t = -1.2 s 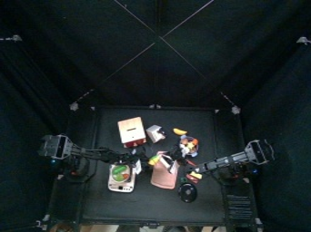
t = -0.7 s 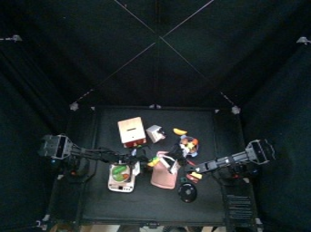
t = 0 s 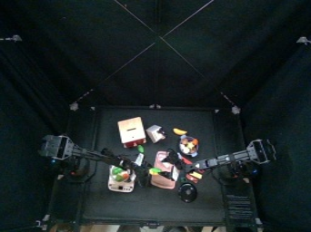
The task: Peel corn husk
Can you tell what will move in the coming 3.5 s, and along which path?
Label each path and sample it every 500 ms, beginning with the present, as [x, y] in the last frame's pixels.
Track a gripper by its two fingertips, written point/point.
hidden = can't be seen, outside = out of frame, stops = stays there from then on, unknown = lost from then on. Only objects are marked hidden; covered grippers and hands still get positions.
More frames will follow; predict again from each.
yellow toy corn with green husk: [155, 171] [156, 171] [157, 169] [156, 166] [156, 166] stops
robot's right gripper: [160, 173]/[162, 162] [158, 174]/[161, 164] [158, 173]/[160, 165] [158, 168]/[160, 161] [158, 167]/[160, 160] [158, 165]/[160, 159] [158, 163]/[161, 157] [159, 162]/[162, 156]

